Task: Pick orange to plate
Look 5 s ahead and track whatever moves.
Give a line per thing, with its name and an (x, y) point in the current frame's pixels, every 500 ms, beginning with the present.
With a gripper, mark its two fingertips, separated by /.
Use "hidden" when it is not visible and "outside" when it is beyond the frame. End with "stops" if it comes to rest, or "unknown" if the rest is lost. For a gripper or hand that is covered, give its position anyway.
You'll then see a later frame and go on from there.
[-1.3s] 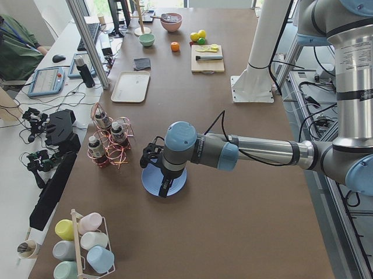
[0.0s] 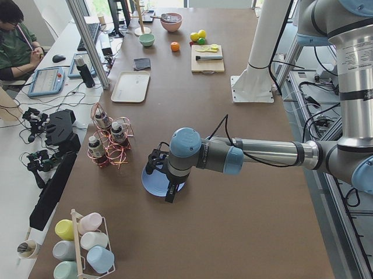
robot's left gripper: (170, 198)/(177, 178) (170, 199)/(177, 179) (170, 200)/(177, 179) (170, 201)/(177, 180) (170, 201)/(177, 181) (169, 200)/(176, 180) (166, 195)/(174, 175) (160, 192)/(168, 172) (159, 191)/(168, 172) (162, 192)/(170, 172) (162, 193)/(170, 174)

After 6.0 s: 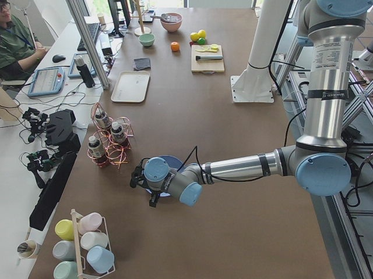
blue plate: (164, 176) (164, 176) (166, 175) (170, 173) (173, 171) (172, 148) (171, 122) (177, 105) (183, 88) (185, 82) (185, 84)
robot's left gripper: (155, 201)/(161, 183) (161, 199)/(167, 182) (165, 201)/(170, 185) (168, 201)/(171, 189) (169, 192)/(170, 191) (166, 175)/(166, 175) (169, 142)/(169, 142) (178, 117)/(178, 116) (187, 98)/(187, 98) (191, 94)/(191, 93) (189, 96)/(189, 96)
robot's right gripper: outside outside outside outside outside outside (172, 3)/outside (169, 12)/(171, 8) (167, 23)/(168, 19) (167, 34)/(169, 29) (169, 38)/(171, 32)

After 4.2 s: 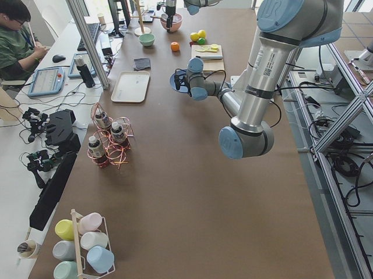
orange fruit: (175, 47) (175, 47) (175, 47) (174, 46) (174, 45) (173, 44) (173, 49) (177, 60) (184, 72) (188, 81) (187, 81)
robot's left gripper: (190, 94)/(190, 94) (191, 95)/(191, 95) (188, 96)/(188, 94) (185, 98)/(183, 87) (185, 98)/(183, 86) (182, 98)/(180, 86) (171, 117)/(174, 104) (168, 141)/(173, 127) (170, 169)/(173, 153) (173, 176)/(175, 159) (173, 177)/(175, 160)
robot's right gripper: (166, 29)/(168, 24) (168, 36)/(170, 31) (169, 39)/(171, 34) (170, 44)/(171, 38) (171, 48)/(173, 41) (170, 45)/(171, 41) (169, 48)/(170, 44) (175, 64)/(175, 59) (185, 78)/(184, 72) (185, 83)/(184, 76) (184, 85)/(183, 78)

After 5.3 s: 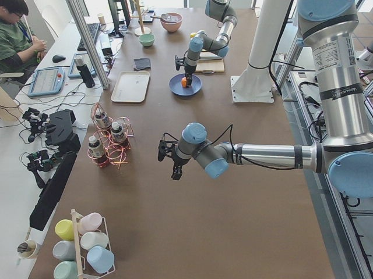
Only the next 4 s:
robot's left gripper: (173, 177)/(175, 160) (172, 176)/(174, 159) (174, 172)/(176, 155) (168, 180)/(175, 163) (157, 193)/(168, 175) (157, 201)/(168, 183) stops
robot's right gripper: (183, 85)/(182, 78) (180, 80)/(179, 72) (175, 54)/(175, 46) (169, 22)/(168, 15) (178, 1)/outside outside stops

